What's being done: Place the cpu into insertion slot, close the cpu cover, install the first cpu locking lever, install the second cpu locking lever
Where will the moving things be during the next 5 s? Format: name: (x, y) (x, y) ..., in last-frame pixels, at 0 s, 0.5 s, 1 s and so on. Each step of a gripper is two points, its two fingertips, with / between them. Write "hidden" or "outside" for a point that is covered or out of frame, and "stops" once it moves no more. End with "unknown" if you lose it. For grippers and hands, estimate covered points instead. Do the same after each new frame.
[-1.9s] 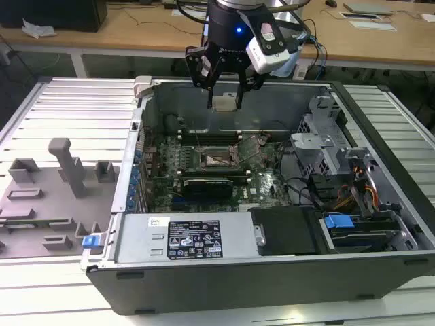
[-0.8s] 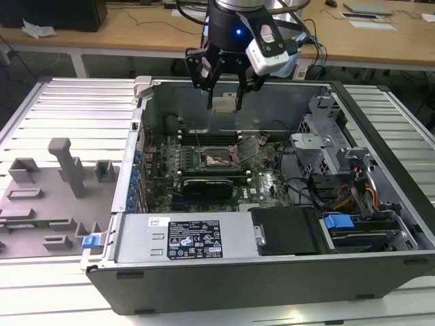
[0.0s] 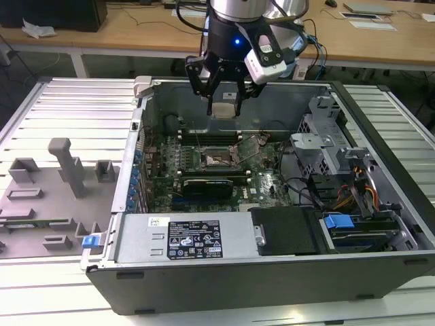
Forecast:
silver CPU chip: (224, 111) (223, 113) (222, 117) (222, 119) (222, 122) (222, 126) (222, 130) stops
gripper: (235, 114)/(211, 113) (234, 116)/(211, 115) (234, 119)/(211, 119) (234, 122)/(211, 121) (233, 125)/(211, 124) (233, 129)/(210, 128) (233, 133)/(210, 132) (233, 134)/(211, 131) stops

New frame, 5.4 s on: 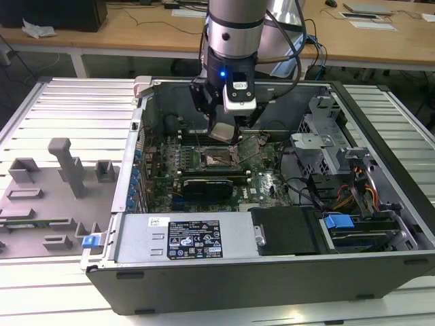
gripper: (235, 138)/(214, 131) (235, 139)/(215, 131) (235, 140)/(216, 131) (235, 140)/(217, 131) (235, 141)/(218, 131) (235, 142)/(219, 131) (235, 143)/(220, 131) (235, 144)/(221, 131) (234, 145)/(222, 132) stops

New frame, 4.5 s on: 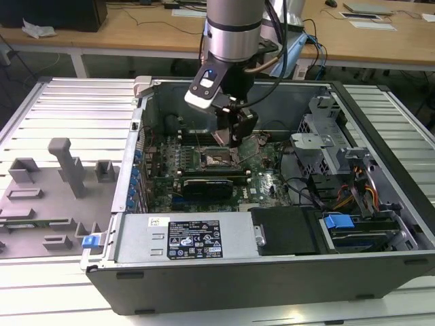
silver CPU chip: (224, 137) (224, 137) (224, 139) (224, 141) (224, 143) (224, 146) (224, 147) (223, 148) (222, 149) stops
gripper: (234, 146)/(223, 132) (233, 147)/(224, 133) (232, 149)/(226, 134) (231, 152)/(227, 137) (230, 153)/(227, 138) (229, 156)/(226, 141) (229, 157)/(226, 142) (228, 156)/(225, 142) (226, 157)/(224, 143) stops

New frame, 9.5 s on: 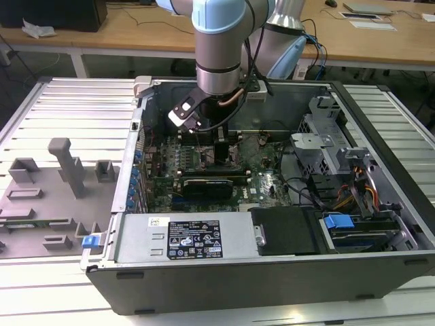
gripper: (220, 164)/(218, 146) (220, 163)/(218, 148) (219, 160)/(218, 152) (219, 156)/(219, 156) (219, 153)/(219, 153) (220, 148)/(220, 148) (221, 138)/(221, 137) stops

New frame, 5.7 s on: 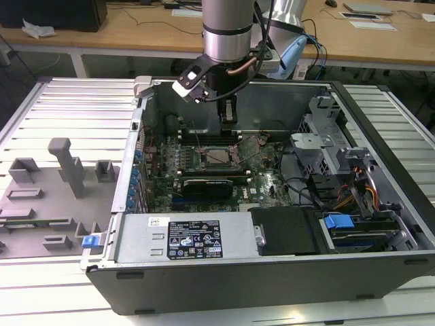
gripper: (226, 137)/(226, 137) (229, 137)/(228, 137) (232, 137)/(232, 137) (239, 137)/(239, 137) (244, 137)/(244, 137) (249, 137)/(249, 137) (256, 137)/(256, 136) (267, 137)/(267, 136) (269, 137)/(269, 136) (268, 140)/(268, 140) (267, 145)/(267, 145)

